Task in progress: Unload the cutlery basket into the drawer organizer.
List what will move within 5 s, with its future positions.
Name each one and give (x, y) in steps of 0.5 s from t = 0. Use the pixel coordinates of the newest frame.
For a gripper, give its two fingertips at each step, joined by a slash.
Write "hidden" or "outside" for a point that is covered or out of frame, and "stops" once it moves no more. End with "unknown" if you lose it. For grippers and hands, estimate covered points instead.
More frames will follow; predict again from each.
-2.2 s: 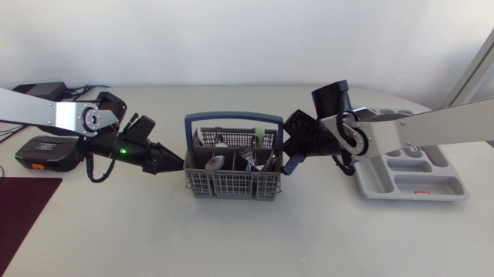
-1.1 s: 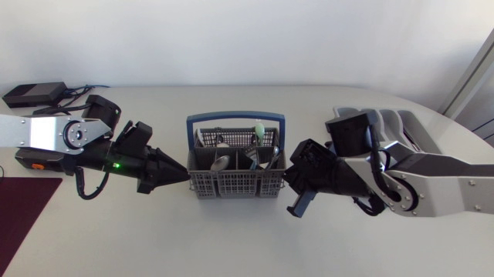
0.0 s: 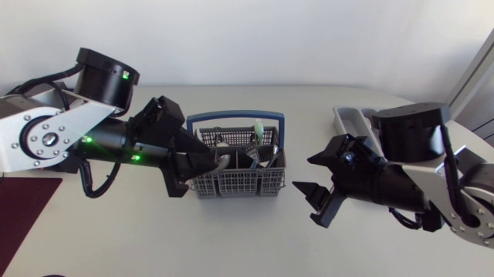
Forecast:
metal spoon: (215, 169) (215, 169) (214, 167) (203, 150) (196, 134) (218, 140) (247, 168) (273, 199) (275, 203) (269, 210) (301, 192)
robot's left gripper: (211, 150)/(219, 168) (221, 154)/(228, 167) (227, 164)/(228, 166) (213, 142)/(214, 142) (186, 103)/(186, 103) (198, 102)/(198, 103) (253, 173)/(254, 175) (282, 214)/(282, 216) (281, 207)/(281, 209) (273, 194)/(274, 205) (246, 143)/(257, 170)
robot's right gripper: (292, 186)/(309, 162) (294, 192)/(312, 166) (295, 197)/(313, 171) (296, 201)/(313, 175) (296, 204)/(313, 178) (304, 196)/(323, 166) (301, 213)/(318, 175) (275, 229)/(285, 195) (272, 222)/(273, 215) (269, 225)/(269, 225) (295, 224)/(295, 224)

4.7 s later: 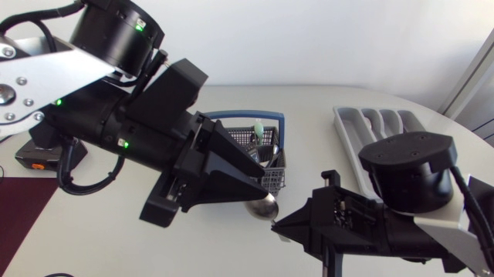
metal spoon: (267, 215) (324, 176) (366, 134) (378, 120) (377, 126) (377, 132) stops
robot's left gripper: (265, 176)/(268, 200) (233, 133)/(247, 157) (216, 118)/(234, 141) (202, 110)/(222, 131) (193, 113)/(213, 132) (192, 111)/(212, 131) (193, 110)/(213, 130) (215, 123)/(234, 147) (231, 123)/(246, 143) (237, 125)/(249, 145) (238, 127)/(250, 149)
robot's right gripper: (272, 230)/(272, 230) (316, 208)/(316, 208) (375, 142)/(375, 142) (379, 132)/(379, 132) (382, 130)/(382, 130) (379, 136)/(381, 136) (376, 132)/(389, 130) (371, 131)/(392, 126) (353, 152)/(375, 144) (350, 158)/(372, 148) (349, 162)/(371, 151)

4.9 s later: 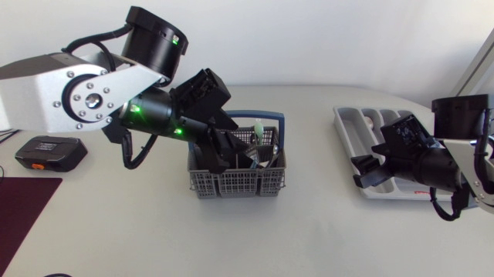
metal fork: (256, 161) (256, 161) (256, 161) (256, 161) (258, 162) (260, 155) (262, 145) (273, 143) (296, 145) (314, 145) (315, 148)
robot's left gripper: (238, 126)/(249, 149) (242, 132)/(252, 152) (249, 139)/(256, 154) (252, 147)/(255, 154) (254, 148)/(254, 149) (256, 136)/(256, 136) (251, 117)/(251, 117) (255, 85)/(255, 85) (275, 113)/(276, 113) (292, 113)/(292, 113) (292, 117)/(292, 117)
robot's right gripper: (350, 162)/(371, 151) (347, 162)/(369, 151) (345, 164)/(366, 152) (345, 166)/(366, 154) (343, 169)/(365, 156) (341, 168)/(365, 155) (340, 168)/(363, 154) (343, 165)/(369, 149) (329, 164)/(356, 140) (305, 167)/(329, 142) (303, 148)/(309, 141)

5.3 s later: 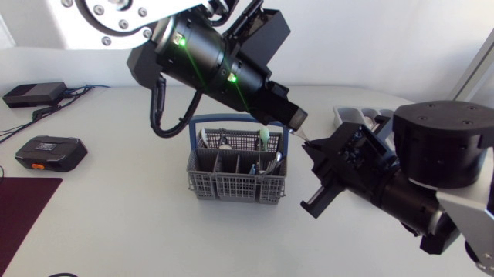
metal fork: (314, 148) (314, 148) (347, 153) (382, 144) (404, 125) (404, 123) (401, 126) (399, 129) (393, 136) stops
robot's left gripper: (292, 116)/(292, 117) (289, 115)/(294, 118) (275, 40)/(304, 50) (259, 88)/(281, 110) (259, 114)/(276, 142) (263, 117)/(279, 145) (263, 118)/(279, 147) (260, 126)/(275, 155) (261, 140)/(275, 170) (265, 151)/(276, 176) (274, 158)/(279, 169)
robot's right gripper: (303, 147)/(305, 145) (304, 147)/(305, 146) (324, 159)/(325, 158) (373, 145)/(373, 144) (399, 121)/(400, 121) (395, 128)/(396, 128) (398, 126)/(399, 126) (394, 132)/(395, 132) (388, 137)/(401, 137) (385, 128)/(413, 126) (377, 124)/(409, 118)

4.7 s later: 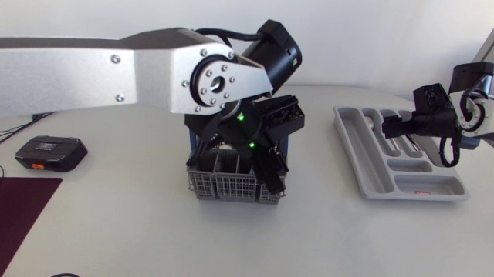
metal fork: hidden hidden (261, 162) (255, 132) (265, 134) (280, 147) (288, 170) (293, 192) (293, 199) (317, 186) (372, 135)
robot's left gripper: (268, 150)/(278, 173) (275, 161)/(277, 165) (269, 151)/(270, 152) (260, 103)/(260, 103) (266, 73)/(266, 73) (288, 127)/(288, 127) (301, 171)/(301, 171) (305, 185)/(305, 185) (304, 182)/(305, 192) (289, 81)/(308, 110) (245, 91)/(263, 122)
robot's right gripper: (380, 128)/(409, 124) (377, 123)/(410, 116) (372, 127)/(406, 120) (362, 133)/(395, 122) (348, 140)/(380, 123) (315, 184)/(339, 152) (293, 208)/(306, 175) (288, 202)/(291, 192) (287, 201)/(288, 200) (309, 204)/(309, 204) (370, 145)/(370, 145)

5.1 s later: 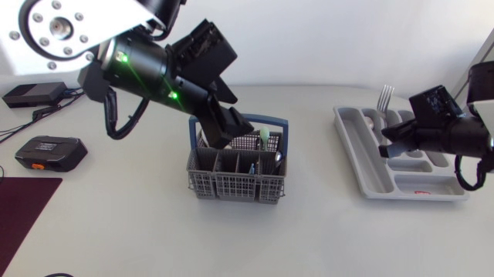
metal fork: (384, 123) (401, 117) (405, 120) (394, 131) (394, 136) stops
light blue plastic clip: (252, 175) (252, 175) (252, 175) (252, 175) (252, 175) (252, 175) (252, 175) (252, 175) (253, 175) (253, 171) (250, 140)
robot's left gripper: (238, 99)/(255, 132) (227, 120)/(240, 155) (222, 127)/(233, 163) (223, 135)/(234, 172) (229, 139)/(238, 177) (241, 149)/(247, 187) (254, 153)/(258, 184) (254, 165)/(256, 175) (257, 168)/(257, 174) (260, 162)/(260, 163) (255, 126)/(255, 127)
robot's right gripper: (381, 134)/(381, 134) (400, 124)/(400, 124) (407, 125)/(407, 125) (397, 134)/(398, 134) (391, 136)/(405, 135) (382, 121)/(412, 117) (361, 151)/(391, 142) (357, 150)/(387, 141) stops

